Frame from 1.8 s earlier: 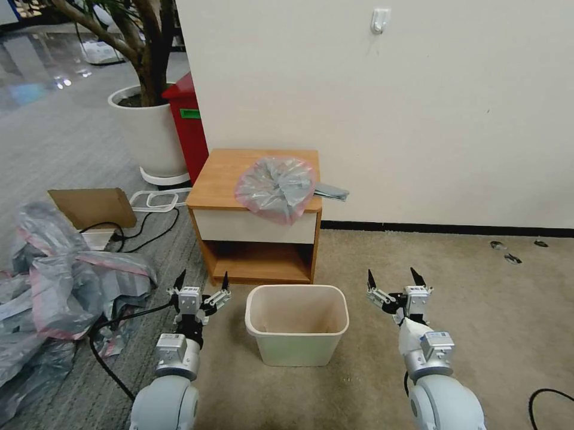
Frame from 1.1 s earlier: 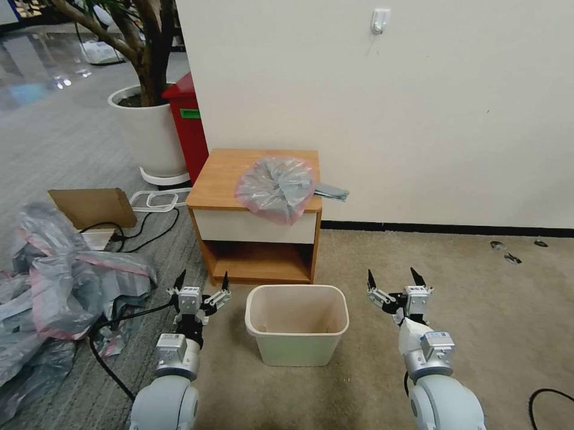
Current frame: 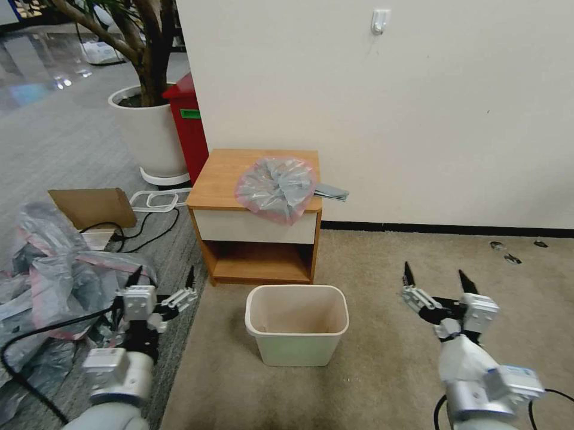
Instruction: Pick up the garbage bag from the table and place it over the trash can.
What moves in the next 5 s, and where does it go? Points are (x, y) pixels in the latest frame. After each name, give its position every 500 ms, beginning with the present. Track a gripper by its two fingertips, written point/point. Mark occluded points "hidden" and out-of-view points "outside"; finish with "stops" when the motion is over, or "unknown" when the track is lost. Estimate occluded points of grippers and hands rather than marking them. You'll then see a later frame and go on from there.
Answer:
gray garbage bag with pink rim: (280, 189) (280, 189) (280, 189) (280, 189) (280, 189) (279, 191) (264, 215) (246, 265) (251, 313) (259, 312) (267, 312)
robot's left gripper: (146, 267)/(195, 267) (139, 279)/(192, 280) (137, 288)/(189, 290) (132, 291)/(185, 291) (135, 289)/(188, 290) (136, 286)/(190, 287) (137, 281)/(190, 282) (138, 273)/(191, 275) (139, 272)/(192, 274) (145, 273)/(195, 276) (185, 283)/(226, 289)
robot's right gripper: (457, 272)/(405, 264) (439, 279)/(391, 272) (390, 237)/(369, 218) (354, 208)/(351, 181) (339, 206)/(337, 186) (335, 192)/(334, 188) (328, 190)/(328, 190) (289, 254)/(289, 254) (312, 296)/(311, 295) (343, 309)/(330, 295) (384, 302)/(360, 279)

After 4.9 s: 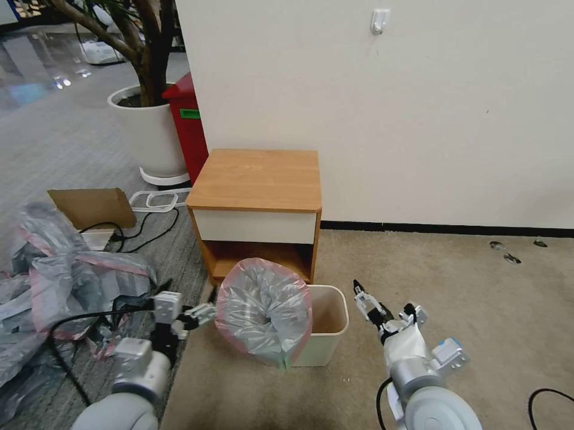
gray garbage bag with pink rim: (265, 312) (275, 311) (284, 310) (284, 310) (284, 311) (284, 313) (286, 315) (287, 307) (290, 293) stops
cream plastic trash can: (297, 323) (297, 323) (297, 323) (297, 323) (297, 323) (298, 324) (301, 326) (304, 318) (309, 304) (314, 299) (314, 298)
robot's left gripper: (172, 280)/(216, 284) (220, 292)/(247, 297) (238, 291)/(263, 295) (237, 286)/(263, 292) (249, 292)/(269, 297) (248, 300)/(264, 302) (253, 303)/(261, 305) (259, 293)/(262, 293) (261, 269)/(264, 269) (267, 264)/(269, 265) (266, 265)/(268, 265)
robot's right gripper: (379, 305)/(356, 282) (392, 301)/(366, 280) (392, 305)/(365, 283) (387, 307)/(360, 286) (388, 311)/(360, 290) (389, 313)/(360, 293) (392, 315)/(363, 294) (365, 297)/(331, 289) (325, 303)/(291, 299) (331, 295)/(302, 288) (327, 289)/(310, 285)

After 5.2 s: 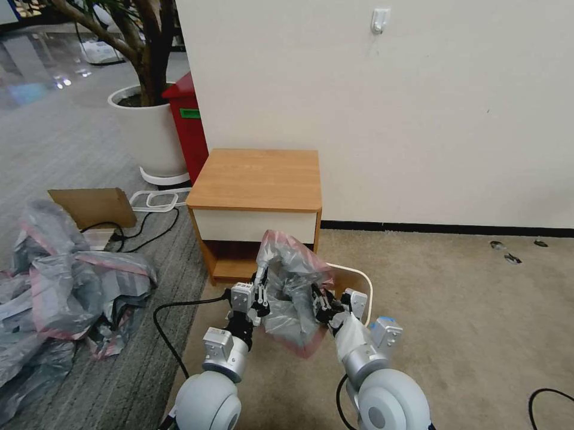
gray garbage bag with pink rim: (293, 292) (290, 294) (296, 285) (301, 276) (302, 278) (298, 278) (291, 277) (289, 273) stops
cream plastic trash can: (314, 298) (304, 298) (303, 295) (301, 292) (298, 285) (292, 281) (288, 282) (286, 278) (287, 278) stops
robot's left gripper: (265, 266)/(267, 267) (255, 275)/(258, 275) (258, 281)/(260, 281) (251, 273)/(254, 273) (250, 270)/(252, 270) (246, 269)/(248, 268) (240, 266)/(242, 265) (241, 265)/(243, 264) stops
robot's right gripper: (322, 288)/(314, 286) (325, 274)/(325, 274) (340, 242)/(340, 242) (362, 257)/(362, 257) (361, 267)/(360, 267) (358, 280)/(358, 280) (345, 291)/(345, 291) (348, 285)/(347, 284) (371, 270)/(360, 254) (362, 280)/(354, 250) (350, 266)/(346, 249)

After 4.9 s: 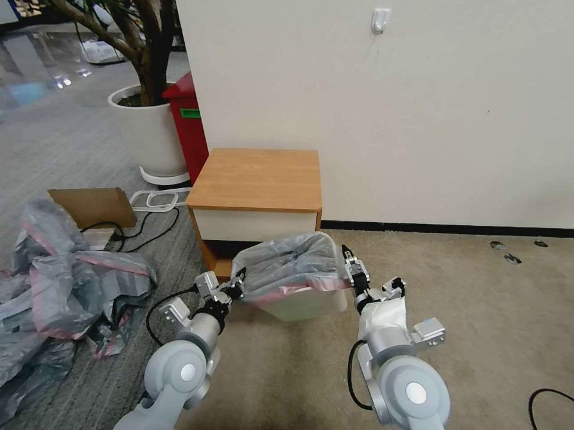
gray garbage bag with pink rim: (291, 271) (297, 270) (297, 272) (294, 274) (291, 274) (293, 274) (297, 275) (296, 282) (298, 287) (300, 293) (306, 292)
cream plastic trash can: (291, 279) (294, 279) (294, 279) (293, 281) (290, 281) (292, 280) (296, 281) (295, 286) (296, 290) (298, 295) (304, 294)
robot's left gripper: (243, 269)/(245, 268) (247, 268)/(249, 267) (248, 267)/(250, 266) (248, 268)/(249, 267) (247, 269)/(249, 267) (248, 268)/(250, 267) (254, 268)/(256, 266) (249, 271)/(251, 269) (249, 268)/(250, 267) (252, 275)/(254, 274) (259, 268)/(262, 269)
robot's right gripper: (349, 267)/(344, 247) (351, 264)/(349, 260) (354, 265)/(353, 264) (344, 268)/(344, 268) (342, 272)/(341, 272) (337, 275)/(336, 275) (348, 278)/(347, 278) (359, 277)/(348, 270) (372, 281)/(357, 262) (363, 221)/(336, 221) (301, 262)/(288, 280)

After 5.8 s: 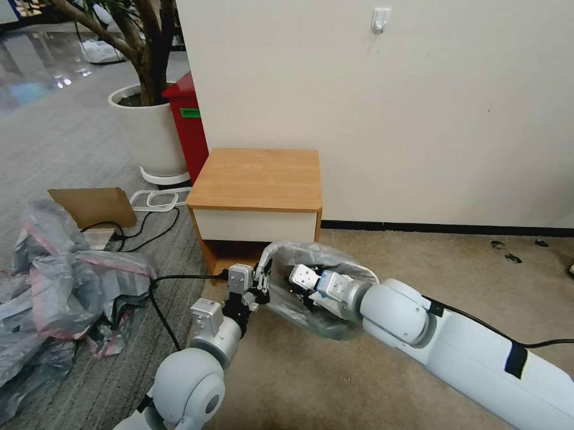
gray garbage bag with pink rim: (317, 290) (321, 287) (323, 287) (323, 287) (325, 289) (328, 293) (326, 296) (322, 302) (318, 308) (322, 325) (324, 341)
cream plastic trash can: (315, 292) (320, 289) (321, 289) (321, 290) (322, 292) (326, 295) (324, 300) (320, 306) (316, 313) (320, 329) (321, 344)
robot's left gripper: (269, 258)/(272, 259) (276, 258)/(278, 258) (278, 254)/(281, 255) (277, 252)/(280, 252) (269, 258)/(271, 259) (276, 263)/(278, 263) (276, 263)/(279, 263) (271, 277)/(274, 277) (263, 295)/(265, 294) (271, 314)/(273, 314) (267, 326)/(279, 325)
robot's right gripper: (286, 278)/(286, 278) (294, 275)/(294, 276) (297, 278)/(296, 278) (297, 277)/(297, 277) (301, 281)/(301, 281) (302, 282)/(302, 282) (301, 280)/(300, 280) (309, 275)/(309, 275) (353, 243)/(350, 244) (414, 263)/(385, 263) (431, 272)/(385, 268)

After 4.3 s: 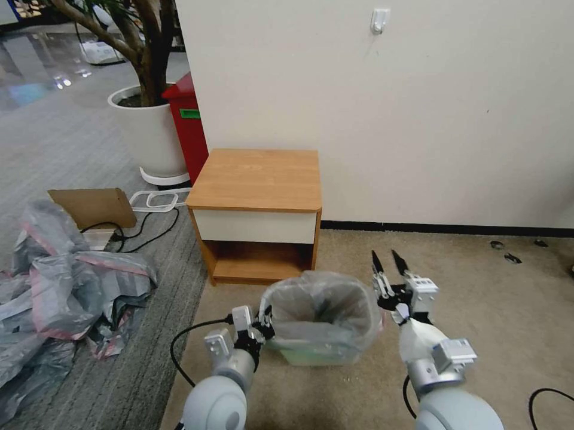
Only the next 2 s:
gray garbage bag with pink rim: (321, 316) (324, 338) stops
cream plastic trash can: (319, 321) (321, 341) stops
robot's left gripper: (269, 306)/(271, 306) (272, 322)/(275, 322) (256, 329)/(280, 326) (212, 279)/(253, 282) (164, 280)/(209, 287)
robot's right gripper: (394, 253)/(375, 254) (428, 270)/(385, 268) (429, 273)/(384, 268) (433, 287)/(389, 282) (453, 302)/(408, 298)

